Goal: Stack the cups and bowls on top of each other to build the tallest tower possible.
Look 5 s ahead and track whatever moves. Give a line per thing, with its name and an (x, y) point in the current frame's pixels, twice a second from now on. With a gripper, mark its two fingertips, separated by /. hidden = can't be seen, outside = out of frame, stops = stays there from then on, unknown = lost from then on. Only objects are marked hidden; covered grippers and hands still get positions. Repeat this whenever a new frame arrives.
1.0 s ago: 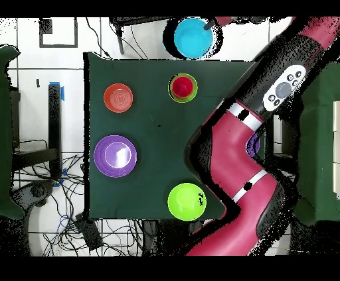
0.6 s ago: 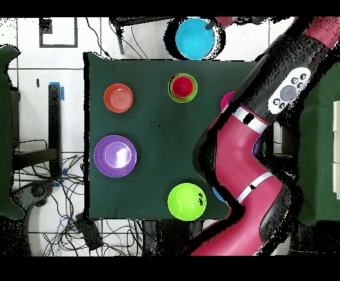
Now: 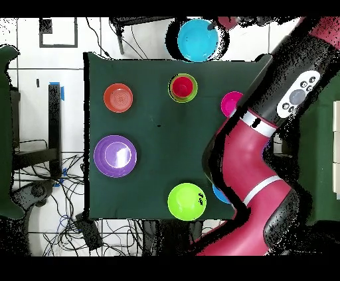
light blue bowl: (198, 40) (199, 41) (199, 43) (199, 46) (199, 46) (195, 45) (192, 45) stops
gripper: (212, 25)/(212, 25) (212, 24)/(212, 24) (212, 27)/(212, 27) (212, 32)/(212, 32) (212, 30)/(212, 30) (207, 30)/(207, 30) (204, 30)/(204, 30) stops

